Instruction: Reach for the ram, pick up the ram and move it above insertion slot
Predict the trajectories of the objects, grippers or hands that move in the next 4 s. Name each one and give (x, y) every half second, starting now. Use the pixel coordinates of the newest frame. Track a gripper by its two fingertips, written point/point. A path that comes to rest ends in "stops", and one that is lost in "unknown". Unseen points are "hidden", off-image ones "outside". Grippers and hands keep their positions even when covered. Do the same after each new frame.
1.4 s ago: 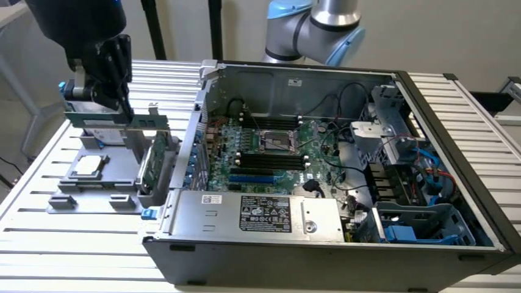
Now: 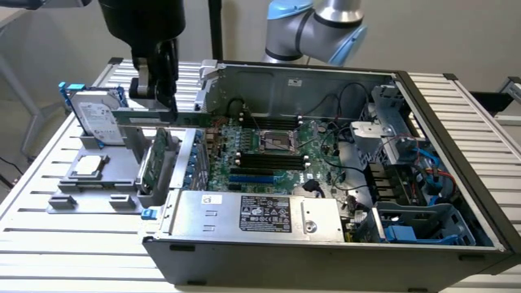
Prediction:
green RAM stick: (161, 119) (178, 118) (196, 117) (212, 117) (225, 116) (235, 114) (244, 112) (253, 110) (262, 108)
gripper: (173, 117)/(173, 119) (191, 117)/(190, 119) (207, 117)/(207, 119) (224, 117)/(224, 119) (236, 115)/(236, 116) (244, 110)/(244, 112) (251, 107)/(252, 109) (261, 106)/(261, 107) (271, 106)/(271, 107)

